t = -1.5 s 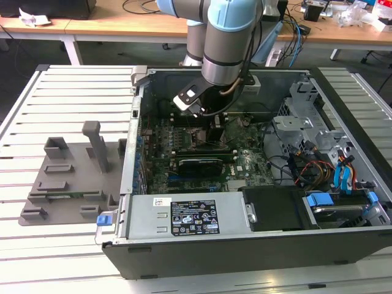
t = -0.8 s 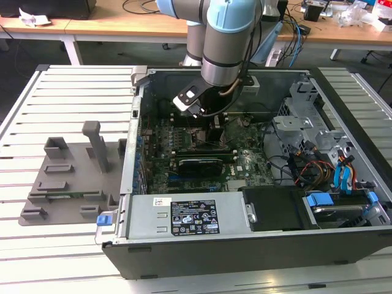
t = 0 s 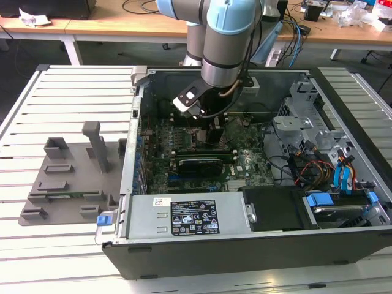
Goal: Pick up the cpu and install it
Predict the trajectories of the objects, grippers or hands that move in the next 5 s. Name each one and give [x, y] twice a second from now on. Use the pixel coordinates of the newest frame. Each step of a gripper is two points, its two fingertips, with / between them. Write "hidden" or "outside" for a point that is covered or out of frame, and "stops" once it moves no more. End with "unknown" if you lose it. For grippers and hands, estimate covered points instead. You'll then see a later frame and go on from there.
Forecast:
gripper: [208, 147]/[206, 132] [209, 146]/[206, 132] [209, 146]/[206, 131] [209, 143]/[206, 128] [209, 138]/[206, 123] [209, 132]/[207, 123] [209, 123]/[209, 123] [209, 119]/[209, 119] [210, 117]/[210, 117] stops

